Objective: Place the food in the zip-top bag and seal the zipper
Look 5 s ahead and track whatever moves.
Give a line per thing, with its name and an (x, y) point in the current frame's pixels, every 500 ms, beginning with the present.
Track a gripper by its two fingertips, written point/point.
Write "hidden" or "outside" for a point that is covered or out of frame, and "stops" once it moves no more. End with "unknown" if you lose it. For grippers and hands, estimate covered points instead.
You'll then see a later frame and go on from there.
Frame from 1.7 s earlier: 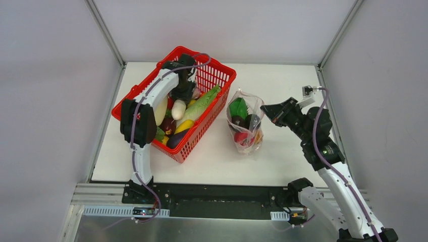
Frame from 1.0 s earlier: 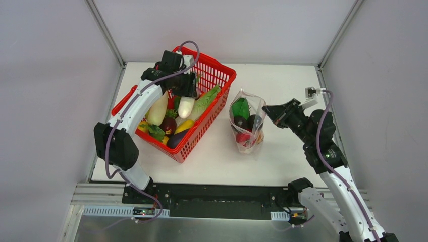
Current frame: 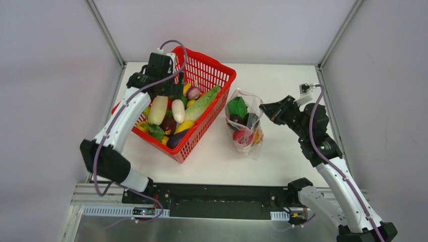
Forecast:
green pear: hidden hidden (159, 115) (159, 114) (160, 115) (161, 116) (162, 115) (162, 106) (177, 97) (211, 96) (240, 101)
white radish with green leaves: (178, 110) (191, 109) (205, 109) (211, 108) stops
long cream-coloured vegetable: (158, 110) (177, 106) (196, 102) (190, 99) stops
robot's left gripper: (160, 91)/(179, 93) (155, 107)/(174, 108) (199, 105)/(214, 108) (162, 101)/(181, 102) (142, 112)/(161, 104) (147, 115)/(160, 105) (155, 110)/(157, 109) (151, 101)/(156, 98) (162, 92)/(168, 89) (208, 81)/(214, 81) (239, 93)/(245, 95)

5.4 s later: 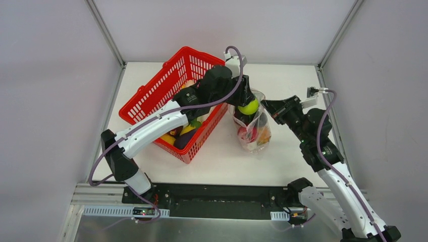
clear zip-top bag: (252, 121) (255, 122) (255, 122) (258, 127) (261, 131) (260, 127) (256, 119) stops
green pear: (248, 106) (257, 104) (256, 104) (263, 111) (268, 119) (269, 120) (266, 115) stops
robot's left gripper: (246, 94)/(252, 96) (244, 97)/(259, 101) (245, 94)/(256, 97) (256, 102)/(259, 103) (265, 112)/(267, 113) (261, 113)/(269, 116) (251, 103)/(263, 109) (223, 97)/(239, 106) (202, 107)/(219, 120) (194, 116)/(209, 131) (187, 112)/(205, 125)

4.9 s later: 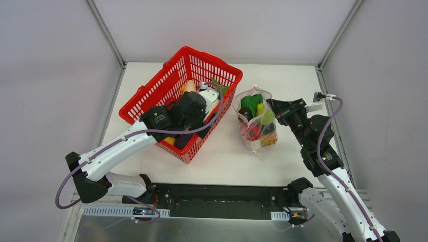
red plastic basket: (182, 104) (171, 96) stops
yellow mango: hidden hidden hidden hidden hidden (139, 116) (139, 116) (141, 116) (142, 115) (144, 112) (146, 103)
white radish with green leaves: (211, 108) (197, 104) stops
long cream-coloured vegetable: (189, 98) (179, 91) stops
robot's left gripper: (189, 112)/(206, 125) (165, 113)/(186, 117) (176, 112)/(196, 117) (141, 94)/(164, 89) (133, 101)/(151, 94) (127, 111)/(144, 104) (128, 113)/(142, 106) (130, 115)/(145, 106) (135, 118)/(147, 111) (141, 112)/(141, 111) (140, 104)/(141, 103)

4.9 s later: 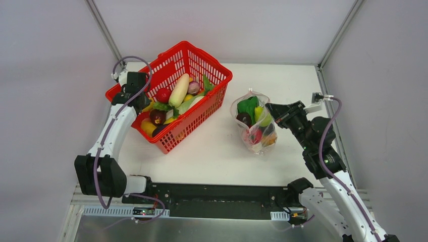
yellow mango: (146, 106) (151, 91) (165, 103) (173, 111) (175, 109) (183, 102) (219, 90) (243, 93) (249, 109) (249, 111) (250, 112)
robot's left gripper: (140, 105)/(141, 104) (140, 90)/(141, 89) (153, 93)/(164, 89) (161, 100)/(177, 100) (170, 112)/(179, 114) (176, 107)/(183, 110) (214, 97)/(221, 99) (240, 98)/(246, 99) (246, 117)/(253, 118) (247, 122)/(259, 127) (242, 121)/(254, 127)

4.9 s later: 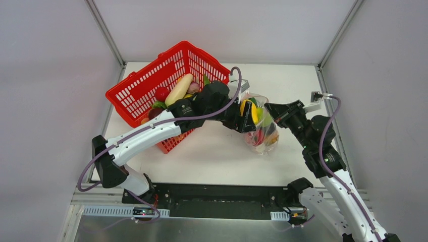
clear zip-top bag: (259, 124) (259, 124) (260, 125) (262, 126) (262, 127) (262, 127) (259, 126) (251, 124) (243, 122) (241, 122) (245, 123)
green pear: (265, 117) (266, 117) (268, 117) (268, 118) (268, 119) (268, 120) (266, 121) (262, 121) (257, 122) (254, 124) (256, 126)
yellow mango: (249, 112) (253, 114) (258, 119) (262, 120) (258, 120) (258, 122) (258, 122) (254, 123) (250, 123) (246, 128) (248, 130)
robot's left gripper: (243, 122)/(255, 128) (244, 106)/(256, 111) (256, 121)/(258, 122) (251, 120)/(259, 124) (223, 107)/(237, 114) (228, 123)/(240, 127) (241, 111)/(241, 111) (241, 105)/(241, 105) (240, 112)/(240, 112) (248, 114)/(248, 114) (247, 112)/(247, 112)
robot's right gripper: (266, 104)/(266, 104) (266, 104)/(266, 104) (266, 105)/(266, 105) (267, 104)/(267, 104) (266, 107)/(266, 107) (266, 108)/(266, 108) (264, 110)/(264, 110) (262, 110)/(262, 110) (259, 111)/(259, 111) (248, 114)/(248, 114) (252, 112)/(252, 112)

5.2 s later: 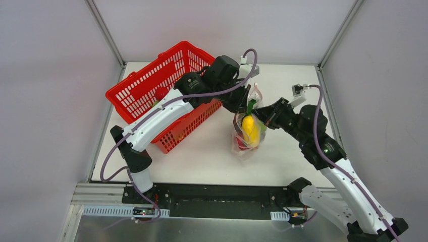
clear zip-top bag: (249, 124) (238, 124) (236, 127) (240, 131) (229, 139) (216, 148) (213, 151) (215, 152) (216, 150) (220, 146) (226, 140)
green pear: (259, 127) (250, 128) (249, 131) (248, 137) (235, 149) (220, 160) (217, 161) (220, 163) (221, 160) (225, 153) (222, 141)
yellow mango: (250, 130) (240, 134) (235, 138) (233, 142) (218, 150) (201, 157) (200, 161) (201, 162) (202, 159) (208, 154) (213, 137)
robot's left gripper: (248, 112)/(248, 112) (243, 111)/(243, 111) (241, 114)/(241, 114) (235, 110)/(235, 110) (227, 120)/(227, 120) (212, 132)/(212, 132) (212, 134)/(212, 134) (216, 134)/(216, 134) (216, 133)/(217, 133) (191, 109)/(203, 124) (207, 123)/(215, 142)
robot's right gripper: (252, 110)/(252, 110) (240, 118)/(240, 118) (249, 110)/(249, 110) (260, 110)/(266, 109) (251, 114)/(257, 111) (245, 135)/(254, 120) (239, 150)/(242, 134) (238, 147)/(238, 138) (237, 142)/(237, 142) (239, 131)/(239, 131) (238, 121)/(238, 121)

